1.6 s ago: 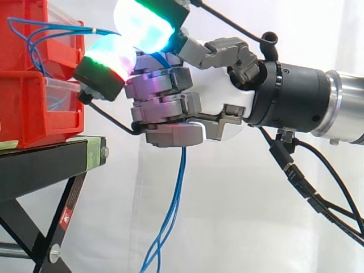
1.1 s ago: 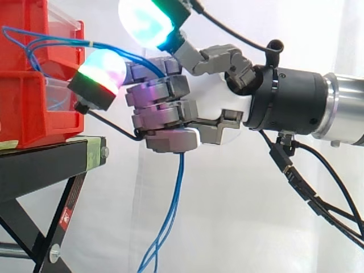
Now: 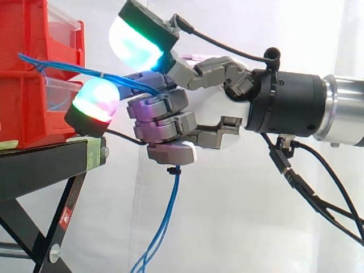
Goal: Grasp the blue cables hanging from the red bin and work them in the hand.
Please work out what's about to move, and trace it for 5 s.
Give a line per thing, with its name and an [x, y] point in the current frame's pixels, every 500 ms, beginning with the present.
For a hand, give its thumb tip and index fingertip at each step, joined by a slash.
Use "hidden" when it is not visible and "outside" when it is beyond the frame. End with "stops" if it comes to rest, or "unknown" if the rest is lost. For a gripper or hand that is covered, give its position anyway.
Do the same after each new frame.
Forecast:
blue cable bundle: [158, 125] [158, 126] [158, 126] [158, 127] [158, 129] [157, 131] [158, 131] [159, 131] [158, 131] [155, 133] [154, 134]
five-fingered robot hand: [116, 39]/[98, 91] [112, 43]/[97, 89] [108, 47]/[96, 88] [105, 53]/[95, 89] [103, 60]/[93, 93] [101, 67]/[91, 98] [101, 68]/[86, 97] [103, 67]/[84, 97] [103, 70]/[83, 97] [100, 81]/[83, 97] [98, 88]/[82, 98]

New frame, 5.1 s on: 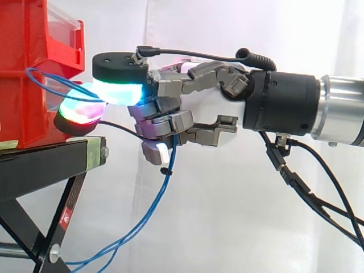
five-fingered robot hand: [98, 90]/[81, 98] [101, 106]/[79, 98] [103, 112]/[77, 98] [108, 86]/[85, 97] [111, 59]/[96, 95] [107, 64]/[100, 94] [106, 65]/[98, 95] [105, 67]/[95, 96] [104, 74]/[94, 99] [103, 80]/[95, 101] [104, 83]/[96, 104]

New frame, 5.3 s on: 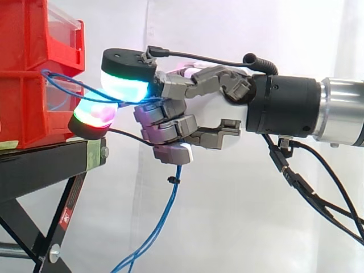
blue cable bundle: [161, 138] [157, 118] [156, 114] [160, 114] [160, 114] [162, 121] [162, 123] [158, 124] stops
five-fingered robot hand: [106, 83]/[96, 105] [106, 57]/[96, 76] [101, 56]/[92, 73] [105, 55]/[92, 73] [105, 56]/[92, 73] [106, 61]/[94, 81] [107, 60]/[94, 81] [106, 72]/[90, 80] [106, 86]/[86, 80] [107, 92]/[85, 79] [107, 89]/[85, 78]

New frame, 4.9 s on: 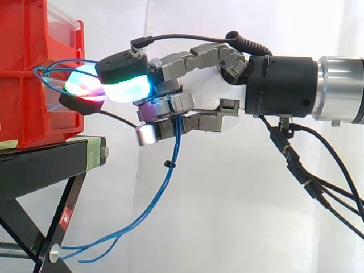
blue cable bundle: [155, 125] [158, 124] [160, 123] [160, 123] [159, 124] [160, 123] [160, 124] [160, 123] [162, 123] [165, 124] [167, 125]
five-fingered robot hand: [107, 93]/[84, 78] [106, 74]/[86, 78] [105, 58]/[88, 78] [106, 59]/[89, 79] [104, 75]/[88, 80] [106, 61]/[89, 79] [106, 59]/[90, 79] [107, 50]/[89, 79] [109, 45]/[91, 80] [110, 49]/[95, 82] [111, 53]/[98, 84]

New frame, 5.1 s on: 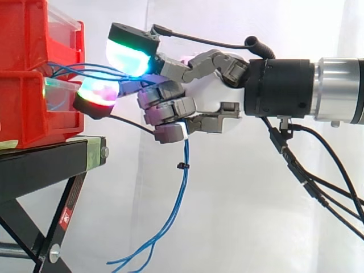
blue cable bundle: [168, 125] [163, 125] [160, 127] [157, 127] [157, 127] [157, 128] [156, 127] [151, 119] [151, 109] [152, 104] [155, 108]
five-fingered robot hand: [111, 54]/[99, 85] [107, 63]/[99, 84] [106, 70]/[96, 85] [105, 79]/[94, 87] [106, 81]/[93, 87] [107, 84]/[91, 86] [107, 85]/[89, 83] [105, 78]/[82, 70] [104, 66]/[80, 56] [107, 56]/[80, 44] [110, 60]/[79, 44]

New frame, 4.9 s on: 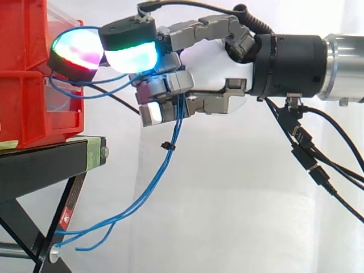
blue cable bundle: [155, 107] [159, 110] [164, 106] [169, 102] [171, 101] [178, 101] [182, 102] [182, 103] [180, 104] [178, 105] [179, 96]
five-fingered robot hand: [110, 60]/[79, 43] [110, 59]/[79, 49] [115, 38]/[85, 44] [121, 16]/[90, 40] [123, 5]/[96, 38] [123, 17]/[106, 49] [122, 27]/[113, 56] [118, 32]/[112, 56] [114, 27]/[106, 54] [109, 34]/[106, 55] [106, 16]/[103, 40]

